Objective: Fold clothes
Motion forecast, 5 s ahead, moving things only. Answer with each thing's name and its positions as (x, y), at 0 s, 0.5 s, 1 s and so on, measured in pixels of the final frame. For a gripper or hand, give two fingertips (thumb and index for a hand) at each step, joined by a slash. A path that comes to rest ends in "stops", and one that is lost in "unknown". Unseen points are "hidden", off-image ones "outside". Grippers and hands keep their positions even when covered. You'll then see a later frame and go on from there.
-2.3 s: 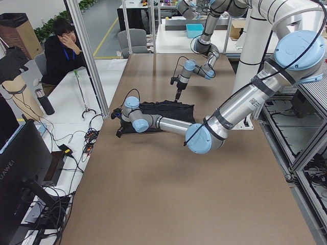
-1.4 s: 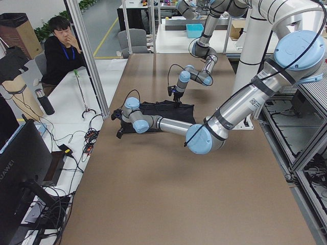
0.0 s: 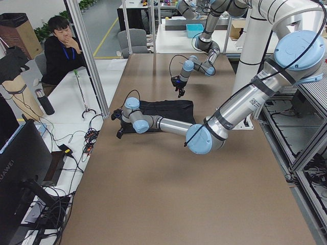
left gripper: (120, 138)/(117, 136) (120, 139)/(117, 137) (120, 140)/(118, 138) (121, 141)/(119, 139) (123, 142)/(121, 139) (125, 142)/(122, 139) stops
right gripper: (179, 97)/(182, 95) (182, 101)/(186, 100) (186, 105)/(190, 104) (188, 108)/(192, 107) (188, 107)/(192, 106) (188, 105)/(191, 105) (188, 102)/(191, 101) (187, 100)/(190, 99) (183, 100)/(187, 98) (180, 99)/(185, 97) (177, 99)/(183, 98)

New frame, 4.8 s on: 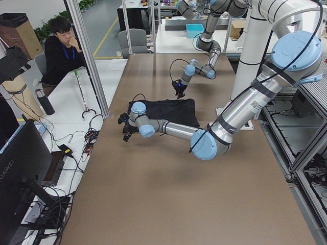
right gripper: (177, 99)/(183, 97) (178, 100)/(182, 99) (178, 102)/(181, 101) (178, 102)/(181, 102) (180, 100)/(182, 99) (181, 98)/(183, 97) (182, 97)/(186, 96) (180, 99)/(184, 98) (176, 100)/(179, 99) (171, 99)/(175, 97) (167, 98)/(171, 95)

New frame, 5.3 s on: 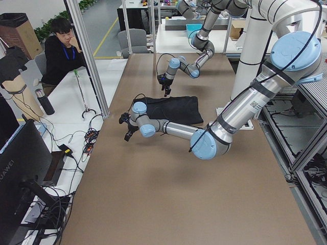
left gripper: (127, 141)/(125, 139) (128, 141)/(125, 139) (128, 141)/(125, 139) (128, 141)/(125, 139) (128, 141)/(125, 139) (128, 141)/(125, 139) (128, 141)/(125, 139) (129, 141)/(126, 138) (129, 140)/(126, 137) (132, 139)/(129, 136) (153, 133)/(150, 131)
right gripper: (165, 97)/(169, 94) (163, 101)/(166, 100) (162, 100)/(164, 99) (161, 98)/(163, 97) (160, 96)/(162, 95) (157, 96)/(159, 95) (154, 95)/(156, 95) (152, 93)/(154, 92) (150, 90)/(152, 89) (148, 88)/(151, 86) (149, 88)/(152, 86)

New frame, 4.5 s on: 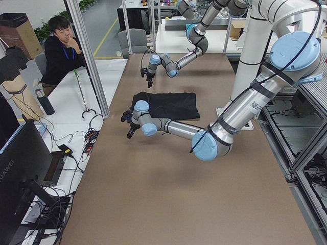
black garment: (164, 107) (164, 107) (164, 107) (164, 108) (164, 108) (165, 110) (168, 113) (170, 116) stops
left gripper: (130, 139)/(127, 137) (151, 133)/(148, 131) (167, 128)/(164, 127) (170, 126)/(168, 125) (174, 124)/(172, 123) (177, 125)/(175, 124) (180, 128)/(178, 127) (183, 132)/(181, 131) (189, 134)/(186, 132) (197, 134)/(194, 132) (206, 134)/(202, 131)
right gripper: (148, 88)/(151, 86) (149, 88)/(152, 86) (150, 88)/(153, 86) (150, 88)/(153, 86) (150, 88)/(153, 86) (152, 90)/(155, 88) (157, 93)/(160, 91) (162, 96)/(164, 94) (166, 98)/(169, 96) (171, 98)/(175, 97) (175, 98)/(180, 98)

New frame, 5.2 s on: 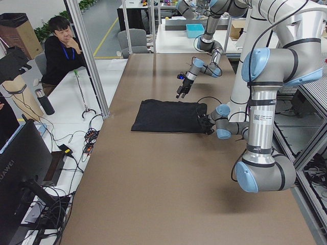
black garment: (171, 117) (171, 117) (171, 117) (171, 117) (171, 117) (171, 117) (170, 117) (170, 117) (172, 116) (179, 113) (175, 112)
left gripper: (208, 134)/(205, 131) (209, 133)/(205, 129) (209, 132)/(205, 128) (209, 132)/(205, 128) (208, 131)/(205, 128) (208, 131)/(205, 128) (207, 130)/(205, 128) (206, 129)/(205, 128) (208, 125)/(207, 124) (214, 114)/(212, 112) (199, 108)/(198, 107)
right gripper: (177, 98)/(182, 98) (180, 100)/(186, 100) (183, 102)/(189, 102) (186, 103)/(191, 103) (188, 104)/(193, 105) (190, 105)/(195, 106) (190, 105)/(193, 106) (190, 105)/(192, 106) (193, 102)/(195, 103) (200, 95)/(202, 96) (193, 92)/(196, 93)

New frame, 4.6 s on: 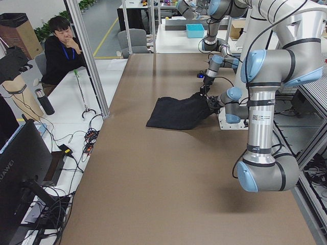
black garment: (180, 113) (174, 112) (170, 112) (167, 111) (166, 111) (164, 112) (163, 112) stops
reacher tool with green handle: (82, 93) (82, 93) (82, 93) (82, 93) (82, 93) (82, 93) (82, 93) (81, 92) (80, 92) (75, 92) (71, 93)
left gripper: (215, 112)/(213, 111) (197, 108)/(195, 107) (178, 105)/(176, 104) (157, 106)/(155, 105) (154, 108)/(152, 107) (153, 110)/(152, 109) (153, 112)/(151, 110) (153, 114)/(151, 111) (152, 115)/(150, 112) (152, 119)/(150, 115) (152, 124)/(149, 121)
right gripper: (201, 94)/(203, 95) (192, 92)/(194, 92) (184, 90)/(186, 90) (176, 90)/(178, 91) (173, 92)/(175, 92) (171, 93)/(173, 94) (168, 94)/(170, 95) (160, 93)/(163, 94) (153, 92)/(155, 93) (149, 91)/(152, 91) (149, 89)/(152, 89)
hand on the left: outside outside outside outside outside outside outside outside (67, 70)/(70, 75) (63, 71)/(65, 78) (58, 75)/(59, 81)
hand on the right: (70, 38)/(64, 39) (70, 38)/(64, 39) (70, 38)/(64, 39) (70, 38)/(64, 39) (70, 37)/(64, 38) (69, 36)/(63, 37) (69, 38)/(63, 40) (72, 52)/(67, 55) (74, 66)/(71, 71) (72, 70)/(69, 74) (72, 72)/(70, 76)

